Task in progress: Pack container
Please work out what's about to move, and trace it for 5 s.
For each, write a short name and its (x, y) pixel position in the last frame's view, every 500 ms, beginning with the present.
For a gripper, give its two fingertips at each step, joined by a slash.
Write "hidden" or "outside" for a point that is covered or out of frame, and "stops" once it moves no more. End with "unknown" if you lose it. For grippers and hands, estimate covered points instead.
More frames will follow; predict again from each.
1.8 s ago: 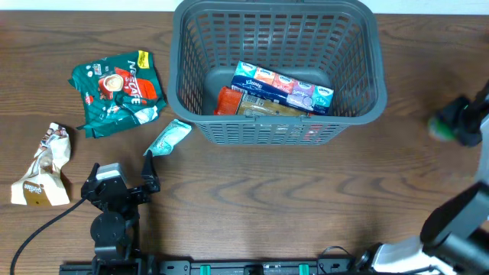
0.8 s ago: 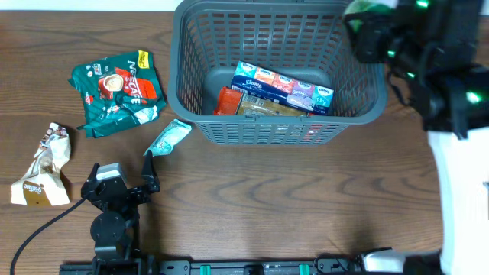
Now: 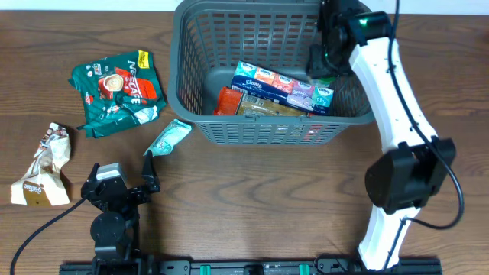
green-lidded jar: (325, 73) (321, 80) (323, 75) (322, 71) (315, 72) stops
robot's left gripper: (101, 164)/(143, 155) (101, 164)/(143, 155) (101, 164)/(143, 155) (101, 164)/(143, 155) (101, 164)/(143, 155) (101, 164)/(143, 155) (101, 164)/(143, 155) (101, 164)/(143, 155) (101, 164)/(143, 155) (110, 158)/(152, 153) (85, 87)/(135, 81)
robot's right gripper: (315, 72)/(331, 70) (311, 79)/(326, 78) (316, 71)/(332, 70) (313, 66)/(334, 65) (299, 68)/(334, 65) (327, 26)/(374, 28) (487, 36)/outside (486, 38)/outside stops

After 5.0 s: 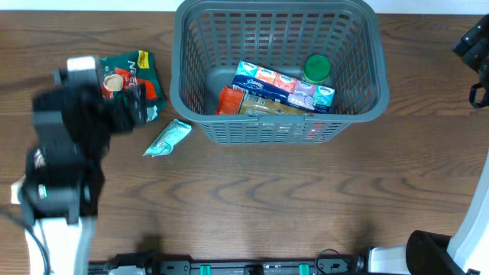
green Nescafe bag: (118, 93) (118, 93) (118, 93) (118, 93) (118, 93) (118, 93) (118, 93) (117, 93) (116, 92) (165, 61) (214, 31)
robot's left gripper: (85, 87)/(135, 81) (69, 73)/(117, 64) (80, 74)/(119, 61) (97, 94)/(132, 84) (98, 96)/(133, 88) (93, 90)/(128, 79) (99, 102)/(131, 91) (113, 95)/(115, 95) (112, 92)/(114, 91) (67, 9)/(70, 8) (198, 8)/(200, 9)

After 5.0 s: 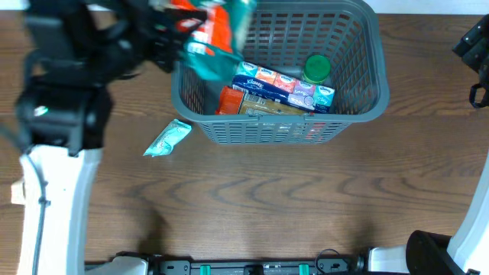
green Nescafe bag: (214, 31) (224, 46) (235, 62) (245, 77) (251, 86) stops
robot's left gripper: (198, 8)/(200, 9) (262, 47)/(263, 49) (233, 70)/(234, 70) (226, 71)/(236, 77) (219, 43)/(255, 62) (120, 36)/(177, 41) (71, 105)/(120, 88) (118, 135)/(157, 125) (139, 155)/(174, 154) (143, 142)/(179, 147) (147, 137)/(182, 142)

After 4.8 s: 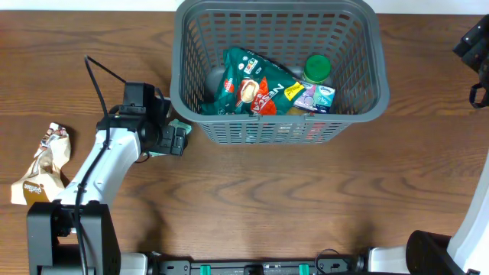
small teal packet: (168, 139) (170, 139) (171, 138) (146, 86) (151, 41) (218, 40) (235, 44) (237, 62) hidden (210, 78) (210, 78)
robot's left gripper: (145, 137)/(179, 142) (151, 145)/(184, 150) (167, 146)/(168, 146) (134, 90)/(136, 90) (149, 45)/(151, 45) (223, 48)/(224, 49) (231, 55)/(232, 55) (228, 73)/(229, 73) (210, 69)/(248, 75) (175, 20)/(227, 25) (22, 109)/(78, 87)

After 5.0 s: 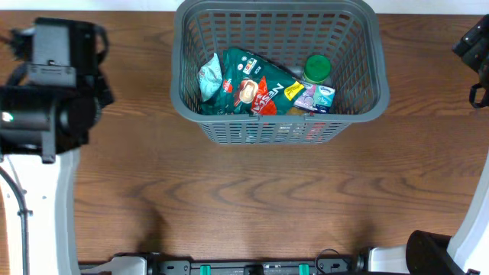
beige and brown pouch: hidden hidden (44, 168) (44, 168) (45, 168) (47, 163) (54, 144) (61, 126) (52, 52) (136, 11) (269, 19)
robot's left gripper: (22, 109)/(78, 87) outside/(19, 133) (6, 197)/(44, 168) (22, 191)/(64, 173) (25, 181)/(66, 168) (16, 183)/(54, 168) (47, 173)/(61, 167) (68, 152)/(71, 150) (60, 60)/(64, 59) outside/(158, 2) (275, 24)/(279, 26)

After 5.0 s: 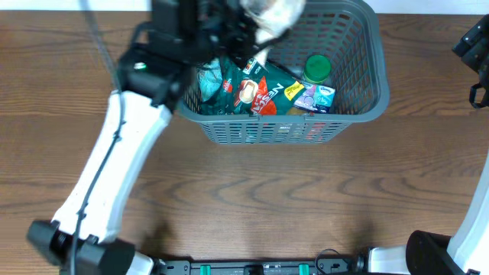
beige and brown pouch: (269, 19) (290, 41) (303, 63) (303, 88) (303, 98) stops
robot's left gripper: (275, 24)/(279, 26) (293, 59)/(296, 61) (287, 61)/(302, 71) (282, 55)/(310, 72) (219, 11)/(264, 23) (47, 82)/(102, 64) (39, 96)/(92, 75) (39, 96)/(92, 75) (39, 96)/(92, 75) (1, 59)/(60, 30) outside/(42, 78)

